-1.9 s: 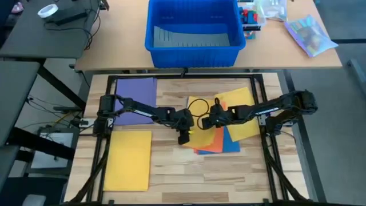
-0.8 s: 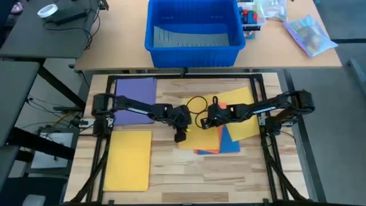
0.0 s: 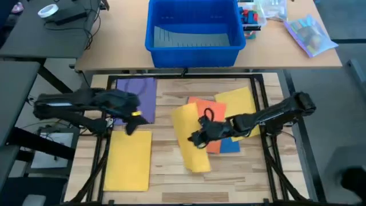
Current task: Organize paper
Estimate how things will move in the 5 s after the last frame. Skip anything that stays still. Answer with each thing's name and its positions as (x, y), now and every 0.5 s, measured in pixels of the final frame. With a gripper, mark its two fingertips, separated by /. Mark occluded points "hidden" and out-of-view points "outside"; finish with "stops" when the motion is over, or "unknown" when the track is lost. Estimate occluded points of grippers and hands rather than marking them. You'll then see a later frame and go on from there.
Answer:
yellow paper sheet: (192, 137) (147, 152) (129, 157) (126, 159) (128, 160) (129, 158) (130, 157) (129, 163) (131, 160) (129, 160) (132, 160)
left gripper: (148, 122)/(148, 120) (138, 116)/(137, 114) (139, 116)/(138, 114) (139, 117)/(138, 115) (138, 117)/(137, 116) (138, 118)/(137, 116) stops
right gripper: (188, 140)/(188, 138) (140, 151)/(140, 149) (130, 156)/(130, 155) (130, 158)/(130, 157) (135, 159)/(136, 152) (139, 157)/(141, 149) (141, 157)/(143, 150) (142, 161)/(143, 156) (144, 155)/(145, 151) (141, 154)/(142, 150) (145, 155)/(146, 151)

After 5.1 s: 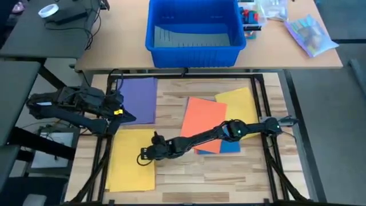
left gripper: (136, 120)/(135, 118) (136, 120)/(135, 118) (136, 120)/(135, 118) (136, 120)/(135, 118) (136, 120)/(135, 118) (138, 121)/(137, 119) (140, 120)/(139, 118) (152, 121)/(151, 118) (178, 127)/(178, 122) (192, 130)/(191, 126) (195, 132)/(194, 128)
right gripper: (146, 155)/(146, 151) (142, 156)/(143, 152) (147, 156)/(147, 152) (150, 157)/(150, 153) (151, 162)/(151, 158) (153, 163)/(152, 159) (168, 159)/(167, 155) (187, 150)/(187, 146) (213, 135)/(213, 131) (219, 133)/(219, 129) (217, 135)/(217, 131)

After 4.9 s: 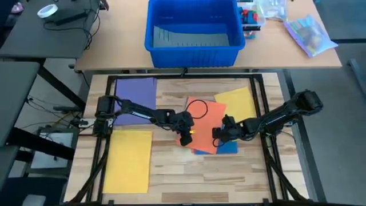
yellow paper sheet: (239, 114) (239, 114) (239, 114) (239, 114) (239, 114) (236, 120) (233, 128) (229, 133) (219, 145) (217, 148) (215, 152)
orange paper sheet: (201, 125) (201, 125) (201, 125) (202, 125) (196, 103) (191, 104) (189, 108) stops
blue paper sheet: (215, 128) (215, 129) (215, 129) (216, 128) (207, 109) (202, 111) (201, 114) stops
blue paper sheet: (202, 125) (201, 125) (201, 125) (202, 125) (197, 104) (192, 106) (190, 109) stops
left gripper: (195, 132)/(194, 128) (196, 132)/(196, 128) (200, 130)/(200, 126) (203, 134)/(202, 130) (196, 110)/(195, 106) (194, 105)/(192, 101) (194, 110)/(193, 107) (194, 131)/(193, 127) (190, 149)/(190, 145) (203, 146)/(203, 142) (206, 154)/(205, 150)
right gripper: (217, 135)/(217, 131) (220, 131)/(220, 127) (224, 122)/(224, 118) (227, 115)/(227, 111) (227, 116)/(227, 112) (225, 127)/(224, 123) (222, 140)/(221, 136) (219, 146)/(217, 143) (212, 155)/(211, 152) (226, 143)/(224, 139) (228, 144)/(226, 140)

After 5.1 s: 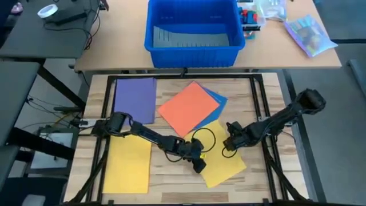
yellow paper sheet: (214, 153) (214, 154) (212, 154) (214, 157) (215, 160) (215, 158) (203, 154) (192, 150) (159, 150) (140, 152) (126, 155)
left gripper: (205, 157)/(205, 153) (205, 159)/(204, 155) (200, 156)/(199, 152) (197, 155)/(197, 151) (197, 155)/(197, 151) (197, 155)/(197, 151) (173, 151)/(173, 148) (149, 147)/(148, 144) (134, 142)/(134, 140) (132, 140)/(131, 138) (130, 139)/(129, 137)
right gripper: (228, 145)/(225, 141) (230, 157)/(228, 153) (229, 151)/(226, 146) (226, 151)/(222, 145) (222, 158)/(218, 152) (216, 160)/(216, 158) (201, 154)/(201, 152) (186, 147)/(186, 146) (151, 149)/(151, 148) (138, 153)/(138, 151) (130, 156)/(130, 154)

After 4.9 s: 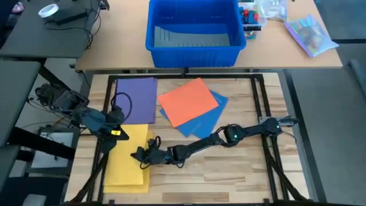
right gripper: (130, 156)/(130, 154) (130, 157)/(130, 155) (133, 160)/(136, 152) (134, 163)/(136, 155) (140, 166)/(141, 160) (141, 165)/(142, 160) (144, 164)/(144, 160) (144, 164)/(144, 160) (142, 165)/(142, 160) (143, 164)/(143, 160) (146, 162)/(146, 158)

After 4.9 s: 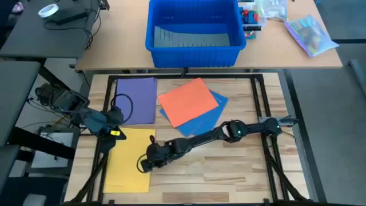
orange paper sheet: (188, 102) (188, 102) (188, 102) (188, 102) (188, 102) (188, 102) (188, 102) (186, 106) (197, 118) (208, 115) (219, 111)
left gripper: (127, 139)/(126, 137) (127, 138)/(127, 136) (127, 137)/(127, 135) (130, 130)/(129, 128) (133, 121)/(132, 119) (133, 121)/(132, 118) (131, 121)/(130, 118) (131, 120)/(130, 118) (133, 121)/(132, 118) (135, 122)/(134, 119) (136, 123)/(136, 120)
right gripper: (146, 163)/(145, 158) (148, 158)/(147, 154) (150, 154)/(149, 149) (159, 140)/(158, 135) (169, 124)/(168, 118) (170, 125)/(168, 119) (168, 125)/(166, 120) (170, 122)/(169, 120) (196, 124)/(194, 121) (207, 111)/(206, 108) (218, 98)/(217, 95)

